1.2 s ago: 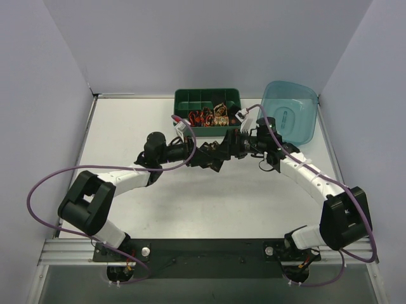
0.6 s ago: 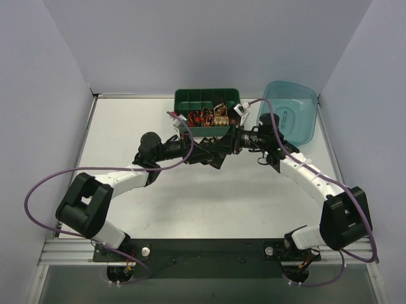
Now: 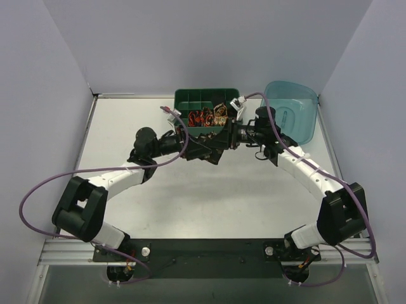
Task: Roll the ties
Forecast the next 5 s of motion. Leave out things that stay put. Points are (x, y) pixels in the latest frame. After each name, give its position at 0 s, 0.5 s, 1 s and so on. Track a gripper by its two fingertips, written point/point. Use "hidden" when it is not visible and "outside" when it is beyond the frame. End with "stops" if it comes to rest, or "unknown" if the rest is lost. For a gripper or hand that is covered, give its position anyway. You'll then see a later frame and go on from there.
dark patterned tie: (210, 147) (199, 130) (187, 113) (185, 111) (183, 115) (183, 121) (185, 129) (186, 133) stops
green compartment tray: (207, 112) (207, 112) (207, 112) (207, 112) (208, 112) (208, 114) (207, 117) (206, 119) stops
left gripper: (212, 152)/(206, 140) (188, 146)/(178, 131) (164, 140)/(149, 123) (160, 142)/(146, 124) (159, 144)/(145, 125) (158, 145)/(144, 125) (158, 146)/(144, 125) (158, 146)/(145, 126) (159, 146)/(146, 125) (162, 135)/(149, 116) (163, 132)/(149, 113)
right gripper: (209, 146)/(209, 139) (201, 131)/(200, 124) (194, 115)/(190, 109) (188, 114)/(186, 108) (185, 119)/(182, 112) (185, 125)/(181, 118) (186, 131)/(181, 125) (187, 135)/(181, 129) (187, 136)/(180, 130) (187, 138)/(179, 133) (191, 134)/(183, 131)

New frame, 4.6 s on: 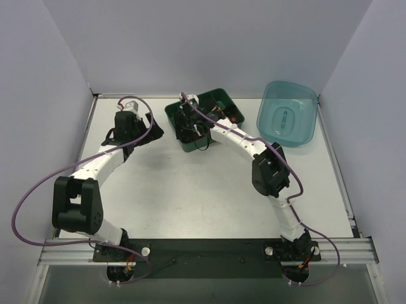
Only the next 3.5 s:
dark patterned tie: (185, 134) (185, 134) (185, 134) hidden hidden hidden hidden (179, 118)
green compartment tray: (204, 120) (204, 120) (204, 120) (204, 120) (204, 117) (205, 114) stops
left gripper: (163, 132)/(149, 113) (164, 132)/(150, 113) (165, 133)/(152, 114) (188, 145)/(182, 130) (198, 149)/(196, 136) (197, 148)/(195, 133) (189, 144)/(183, 127) (179, 137)/(169, 122)
right gripper: (187, 138)/(178, 134) (192, 133)/(185, 130) (193, 132)/(187, 130) (213, 121)/(206, 116) (231, 125)/(225, 121) (239, 131)/(230, 128) (248, 141)/(236, 139) (259, 153)/(246, 151)

